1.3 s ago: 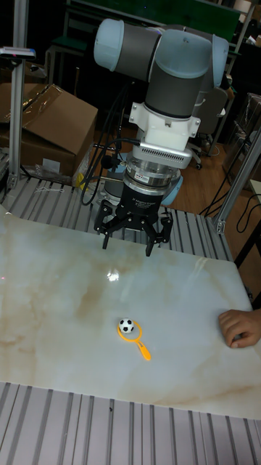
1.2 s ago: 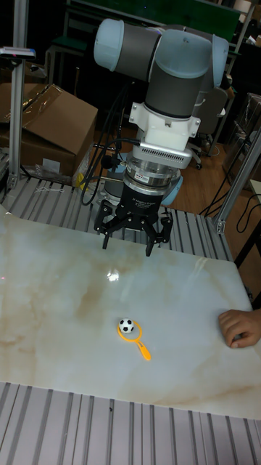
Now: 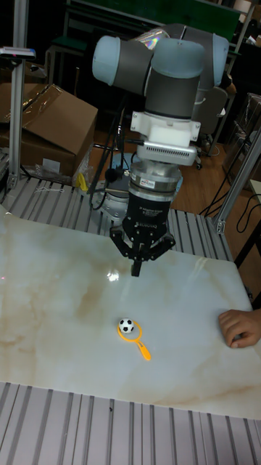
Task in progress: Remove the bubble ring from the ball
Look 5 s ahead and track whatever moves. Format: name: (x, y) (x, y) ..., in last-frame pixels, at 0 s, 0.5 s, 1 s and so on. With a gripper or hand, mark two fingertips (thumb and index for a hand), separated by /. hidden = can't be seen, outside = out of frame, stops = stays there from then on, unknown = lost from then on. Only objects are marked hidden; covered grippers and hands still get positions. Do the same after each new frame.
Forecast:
black two-finger gripper: (133, 275)/(137, 276) (140, 290)/(144, 290) (147, 304)/(150, 304) (148, 298)/(152, 298) (149, 288)/(153, 288) (151, 292)/(157, 291) (151, 306)/(163, 303) (151, 320)/(169, 315) (148, 335)/(166, 329) (144, 349)/(162, 343) (140, 354)/(154, 349)

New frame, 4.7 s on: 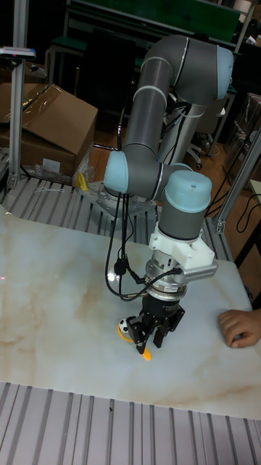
orange bubble ring: (134, 340) (134, 340) (136, 335) (134, 325) (125, 321) (113, 323) (107, 334) (100, 346) (95, 355) stops
small soccer ball: (126, 326) (126, 326) (127, 323) (117, 316) (108, 310) (101, 306) (103, 307) (104, 308) (106, 309) stops
black two-finger gripper: (141, 353)/(158, 347) (139, 355)/(152, 351) (141, 351)/(150, 349) (139, 341)/(147, 339) (130, 338)/(138, 336) (119, 340)/(127, 338) (115, 349)/(124, 344) (111, 357)/(121, 351) (108, 360)/(116, 355) (107, 344)/(111, 343) (107, 328)/(111, 328)
human hand: (233, 346)/(229, 344) (233, 346)/(229, 344) (233, 346)/(229, 344) (233, 346)/(229, 344) (233, 345)/(229, 344) (232, 345)/(228, 343) (230, 346)/(226, 344) (229, 346)/(225, 344) (228, 347)/(223, 345) (226, 353)/(221, 352) (221, 362)/(216, 360)

